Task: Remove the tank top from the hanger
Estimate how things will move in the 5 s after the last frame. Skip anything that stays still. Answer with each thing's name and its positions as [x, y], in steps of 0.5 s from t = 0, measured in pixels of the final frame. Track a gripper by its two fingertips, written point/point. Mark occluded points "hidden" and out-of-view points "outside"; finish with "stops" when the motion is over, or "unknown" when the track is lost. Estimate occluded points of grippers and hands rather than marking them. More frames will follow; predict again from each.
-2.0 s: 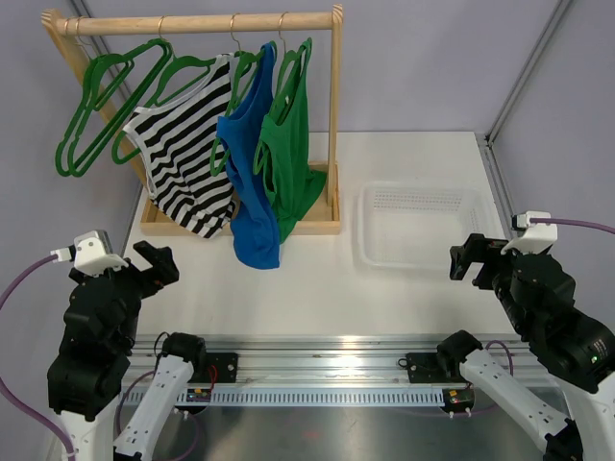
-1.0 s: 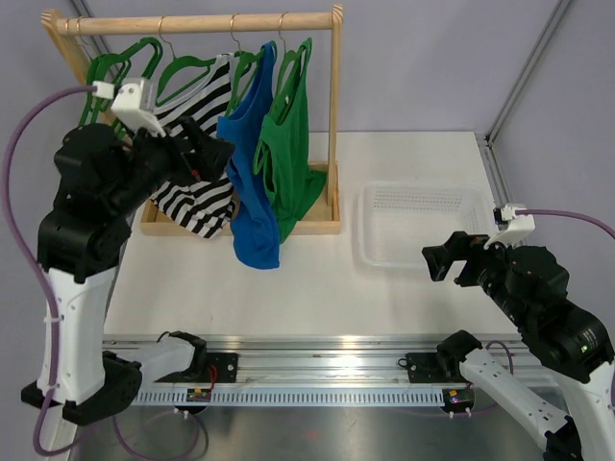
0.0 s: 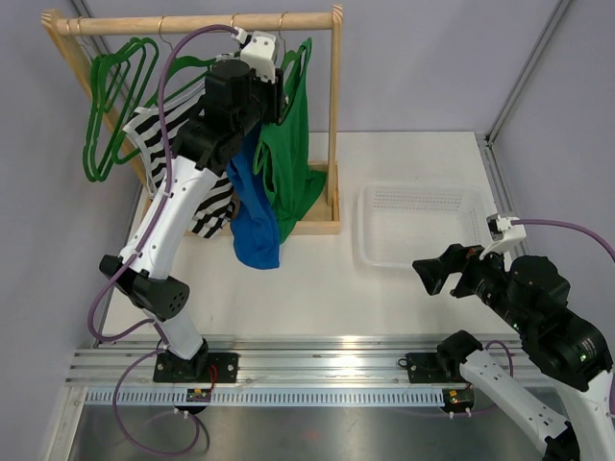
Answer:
green tank top: [291, 157] [292, 156] [289, 158] [279, 180] [281, 244] [284, 263] [285, 265] [283, 264] stops
green plastic hanger: [283, 98] [286, 96] [279, 102] [263, 144] [269, 241] [272, 273] [273, 278] [268, 279] [256, 281] [252, 268] [252, 240]
robot's left gripper: [270, 93]/[282, 96] [281, 91]/[281, 91] [275, 95]/[275, 95] [250, 137]/[250, 137] [252, 242]/[252, 242] [257, 278]/[257, 278] [259, 282]/[259, 282] [256, 284]/[256, 284] [234, 286]/[234, 286] [232, 299]/[232, 300] [230, 299]/[230, 300]
robot's right gripper: [415, 261]/[448, 256] [415, 261]/[448, 256] [417, 262]/[449, 256] [413, 260]/[445, 254] [362, 251]/[383, 242] [321, 245]/[342, 238] [312, 247]/[331, 240] [321, 241]/[321, 241] [346, 206]/[346, 206] [349, 217]/[349, 217] [348, 239]/[348, 239]

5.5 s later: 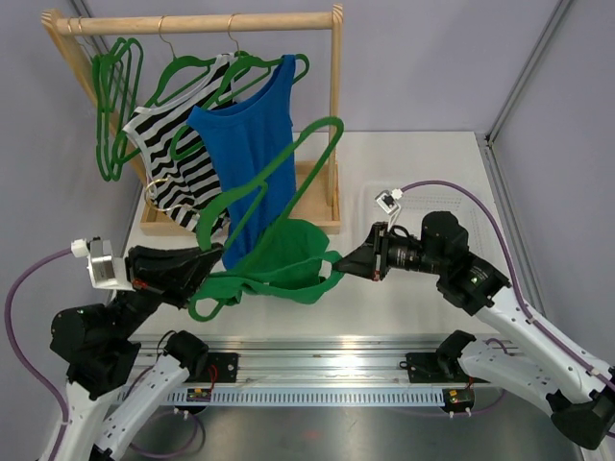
green tank top: [281, 265] [281, 257] [280, 258] [277, 272] [275, 286] [285, 295] [290, 300] stops
green plastic hanger: [253, 213] [220, 138] [197, 99] [204, 112] [210, 124] [192, 124] [216, 158] [252, 156] [269, 110] [295, 98] [306, 95]
robot's left gripper: [221, 245]/[221, 245] [206, 135]/[206, 135] [173, 161]/[173, 161] [223, 181]/[224, 181] [203, 187]/[203, 187] [148, 184]/[148, 184] [217, 202]/[217, 202] [255, 155]/[255, 155] [270, 101]/[270, 101] [297, 94]/[297, 94] [278, 106]/[313, 111]
robot's right gripper: [335, 265]/[335, 265] [357, 298]/[357, 298] [374, 289]/[374, 289] [327, 260]/[327, 260] [320, 290]/[320, 290] [337, 289]/[342, 288] [333, 268]/[363, 262] [352, 267]/[382, 260] [357, 271]/[388, 264] [359, 280]/[389, 271] [349, 287]/[377, 277]

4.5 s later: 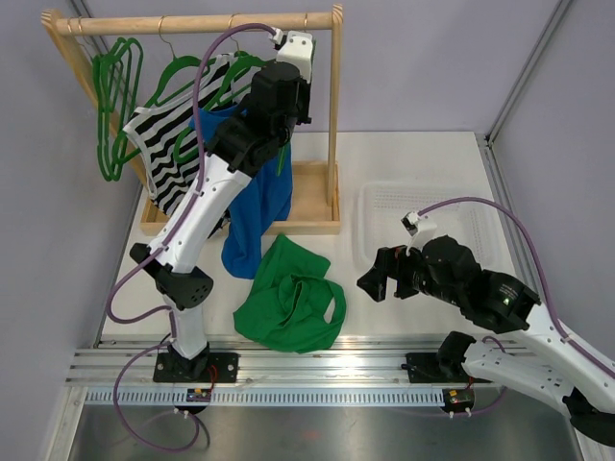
green tank top: [290, 300] [290, 300] [290, 300] [290, 300] [299, 299] [337, 239] [409, 199] [434, 211] [424, 237] stops
robot's left gripper: [297, 94]/[297, 95] [274, 109]/[313, 115] [202, 175]/[241, 173] [182, 250]/[219, 245] [170, 263]/[204, 257] [173, 260]/[208, 254] [171, 260]/[206, 254] [172, 261]/[207, 254] [155, 221]/[196, 216] [182, 117]/[231, 121] [189, 73]/[231, 80]
robot's right gripper: [359, 281]/[388, 272] [346, 287]/[374, 277] [309, 301]/[336, 284] [283, 314]/[307, 294] [302, 291]/[302, 291] [364, 198]/[364, 198] [443, 129]/[443, 129] [448, 174]/[448, 174] [412, 213]/[448, 219] [386, 231]/[415, 229] [382, 262]/[406, 255]

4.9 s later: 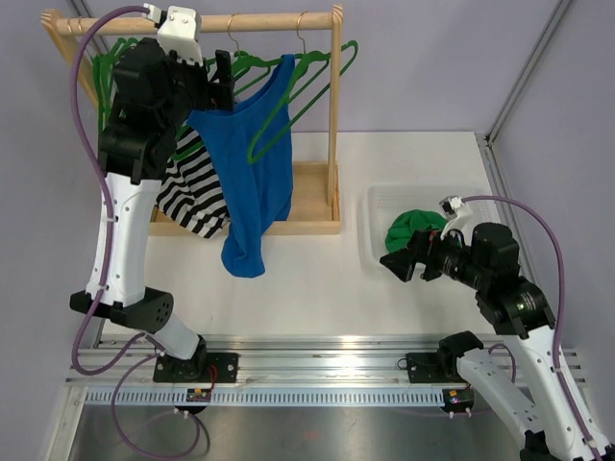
blue tank top: [249, 162] [249, 164] [250, 166] [249, 181] [243, 216] [253, 255] [266, 273] [271, 279] [274, 275] [272, 271] [265, 274]
green plastic hanger: [239, 93] [237, 95] [236, 97] [235, 123] [224, 185] [243, 254] [262, 280] [267, 286] [263, 291] [260, 286] [240, 206]
robot's left gripper: [186, 71]/[231, 78] [218, 84]/[234, 88] [232, 91]/[232, 91] [224, 92]/[224, 92] [205, 157]/[205, 157] [236, 253]/[236, 253] [259, 280]/[259, 280] [260, 282]/[260, 282] [253, 289]/[253, 289] [246, 298]/[246, 298] [214, 242]/[214, 242]
robot's right gripper: [382, 258]/[407, 251] [380, 266]/[403, 258] [380, 266]/[403, 258] [380, 266]/[403, 259] [375, 267]/[396, 257] [361, 267]/[373, 261] [321, 274]/[341, 267] [311, 251]/[318, 249] [336, 243]/[336, 243] [343, 243]/[343, 243] [329, 274]/[329, 274]

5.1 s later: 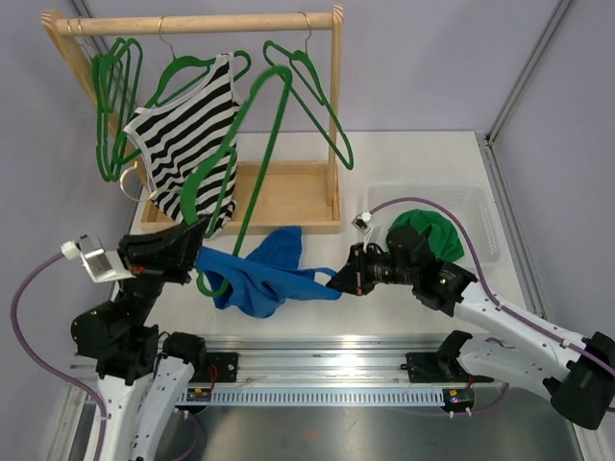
blue tank top: [263, 276] [296, 306] [303, 309] [303, 309] [303, 309] [303, 309] [303, 309] [303, 309] [304, 303] [328, 257] [368, 222]
green plastic hanger: [234, 180] [156, 109] [194, 155] [219, 150] [256, 97] [276, 93] [278, 92] stops
robot's left gripper: [204, 215]/[204, 215] [151, 155]/[151, 155] [181, 176]/[181, 176] [213, 141]/[213, 141] [252, 84]/[252, 84] [275, 85]/[275, 85] [256, 92]/[282, 95] [183, 146]/[228, 144] [179, 229]/[217, 226] [184, 253]/[220, 251] [183, 252]/[220, 250]
robot's right gripper: [329, 284]/[329, 284] [363, 296]/[363, 296] [344, 290]/[370, 283] [346, 282]/[372, 274] [348, 283]/[373, 274] [344, 290]/[368, 280] [328, 289]/[353, 280] [302, 299]/[328, 283] [302, 305]/[308, 300] [322, 262]/[322, 262] [422, 163]/[422, 163]

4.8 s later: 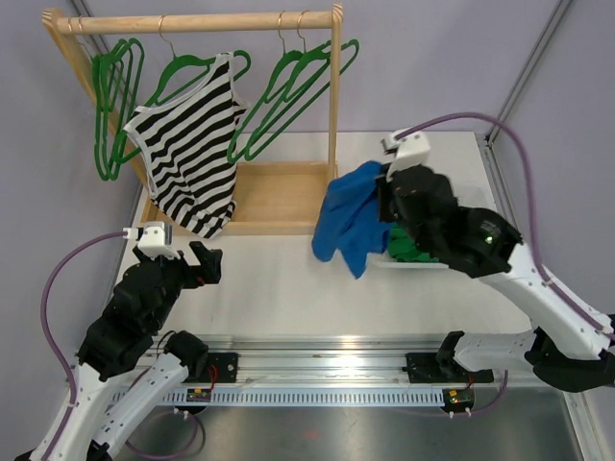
blue tank top: [354, 218] [398, 232] [421, 238] stops
green plastic hanger: [181, 96] [181, 96] [181, 96] [181, 96] [180, 96] [180, 95] [179, 94] [175, 94] [176, 98] [181, 99] [183, 111]
robot's left gripper: [183, 252]/[220, 250] [183, 252]/[219, 250] [179, 252]/[215, 249] [147, 218]/[189, 212] [125, 134]/[177, 128] [121, 79]/[168, 77] [149, 87]/[171, 87] [168, 87]/[172, 87] [169, 84]/[183, 85] [175, 86]/[176, 86] [180, 75]/[181, 75]
robot's right gripper: [379, 187]/[379, 187] [432, 187]/[432, 187] [405, 233]/[410, 234] [405, 193]/[440, 200] [398, 223]/[428, 221] [391, 258]/[413, 248] [390, 268]/[409, 257] stops

